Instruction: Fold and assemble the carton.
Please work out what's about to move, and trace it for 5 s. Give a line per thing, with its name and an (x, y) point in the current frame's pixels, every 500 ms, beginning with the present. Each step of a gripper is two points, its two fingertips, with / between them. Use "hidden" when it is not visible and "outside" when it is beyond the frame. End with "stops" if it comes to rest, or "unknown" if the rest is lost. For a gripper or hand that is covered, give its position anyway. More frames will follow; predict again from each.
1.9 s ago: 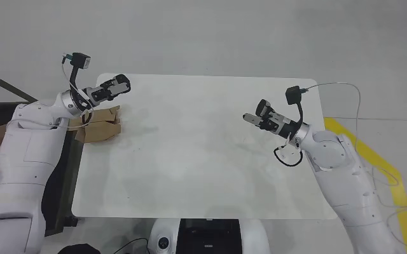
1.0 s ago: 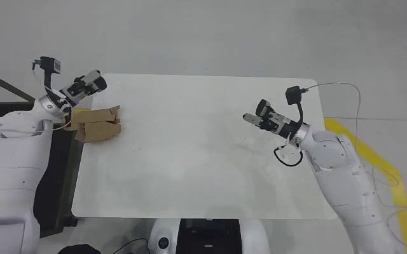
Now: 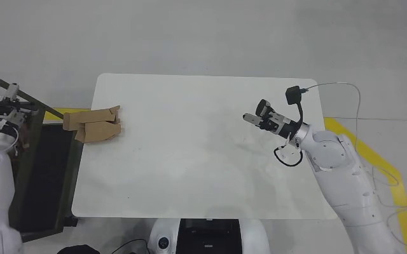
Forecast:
brown cardboard carton: (95, 124) (95, 124) (95, 124) (95, 124) (88, 110) (96, 90) (138, 80) (177, 94) (191, 109) (193, 115) (193, 116)
robot's left gripper: (31, 105)/(13, 83) (39, 127)/(22, 107) (66, 133)/(55, 113) (74, 126)/(67, 112) (69, 110)/(69, 109) (64, 76)/(64, 76) (121, 56)/(120, 56) (169, 67)/(169, 67) (184, 81)/(184, 81) (187, 86)/(187, 86) (187, 86)/(187, 86)

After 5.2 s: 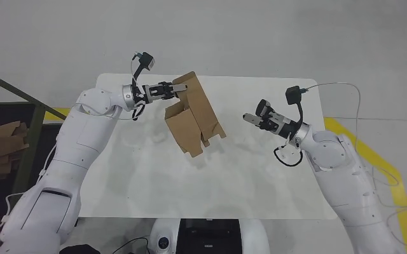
brown cardboard carton: (193, 116) (193, 127) (200, 144) (200, 144) (201, 139) (202, 128) (210, 119) (219, 110) (229, 100) stops
robot's left gripper: (187, 86)/(187, 86) (192, 98)/(192, 98) (207, 115)/(207, 115) (213, 118)/(213, 118) (208, 111)/(211, 113) (180, 82)/(180, 78) (171, 83)/(175, 76) (172, 83)/(176, 76) (190, 96)/(196, 91) (204, 100)/(211, 92) (207, 96)/(211, 89)
robot's right gripper: (244, 118)/(254, 105) (235, 126)/(238, 118) (221, 131)/(221, 125) (215, 130)/(214, 128) (211, 129)/(211, 129) (217, 115)/(217, 115) (233, 105)/(232, 106) (233, 106)/(233, 106) (247, 97)/(247, 98) stops

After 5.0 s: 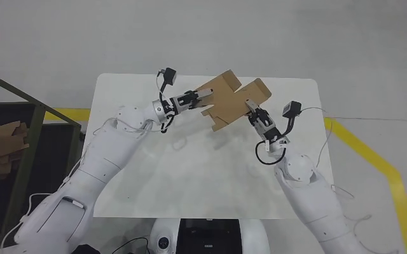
brown cardboard carton: (229, 100) (229, 99) (219, 97) (214, 120) (211, 132) (212, 133) (216, 133) stops
robot's left gripper: (207, 96)/(211, 89) (210, 91)/(210, 91) (200, 86)/(200, 86) (196, 109)/(196, 109) (195, 119)/(195, 119) (196, 120)/(196, 120) (198, 118)/(198, 118) (203, 118)/(203, 118) (203, 119)/(203, 119) (201, 119)/(202, 119) (200, 117)/(200, 116)
robot's right gripper: (247, 99)/(247, 100) (246, 99)/(245, 100) (262, 104)/(252, 110) (255, 129)/(251, 128) (259, 128)/(252, 131) (256, 129)/(251, 132) (250, 134)/(241, 136) (244, 139)/(236, 141) (234, 141)/(231, 142) stops

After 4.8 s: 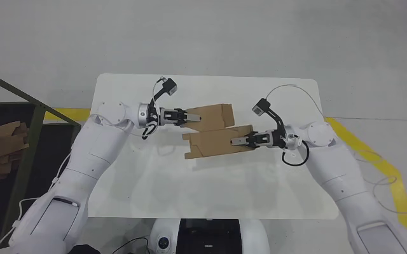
robot's left gripper: (201, 118)/(201, 118) (192, 117)/(191, 110) (190, 117)/(185, 109) (193, 114)/(187, 107) (196, 115)/(192, 107) (196, 115)/(194, 107) (199, 114)/(200, 113) stops

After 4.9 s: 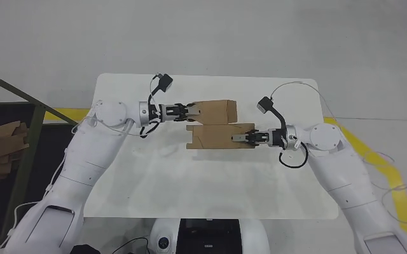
brown cardboard carton: (218, 126) (209, 124) (212, 130) (213, 133) (214, 133) (216, 134) (219, 134) stops
robot's left gripper: (200, 112)/(201, 112) (199, 113)/(199, 113) (203, 121)/(203, 121) (202, 122)/(202, 122) (202, 123)/(202, 123) (203, 123)/(203, 123) (204, 123)/(204, 123) (201, 124)/(203, 121) (197, 123)/(191, 117) (205, 124)/(200, 118) (211, 128)/(213, 127)
robot's right gripper: (231, 138)/(231, 138) (253, 128)/(252, 127) (239, 133)/(230, 130) (235, 129)/(229, 128) (229, 129)/(222, 130) (224, 127)/(220, 128) (220, 127)/(220, 127) (222, 128)/(222, 128) (221, 128)/(221, 128) (216, 127)/(216, 127) (216, 127)/(216, 127)

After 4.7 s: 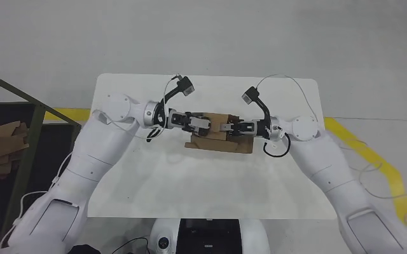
brown cardboard carton: (218, 133) (219, 131) (220, 129) (219, 128) (212, 133) (207, 136) (206, 138) (209, 136) (215, 127) (219, 118) (220, 113)
robot's left gripper: (210, 128)/(209, 125) (207, 122)/(207, 119) (199, 111)/(198, 107) (198, 108)/(197, 100) (199, 112)/(197, 106) (196, 105)/(195, 99) (203, 108)/(204, 102) (202, 112)/(203, 107) (194, 104)/(193, 99) (201, 116)/(201, 114) (203, 122)/(203, 119)
robot's right gripper: (216, 127)/(216, 127) (219, 126)/(219, 126) (227, 119)/(227, 119) (220, 123)/(220, 123) (211, 131)/(211, 131) (208, 133)/(208, 133) (205, 135)/(205, 135) (207, 131)/(207, 131) (216, 122)/(216, 122) (220, 111)/(220, 111) (220, 104)/(220, 104)

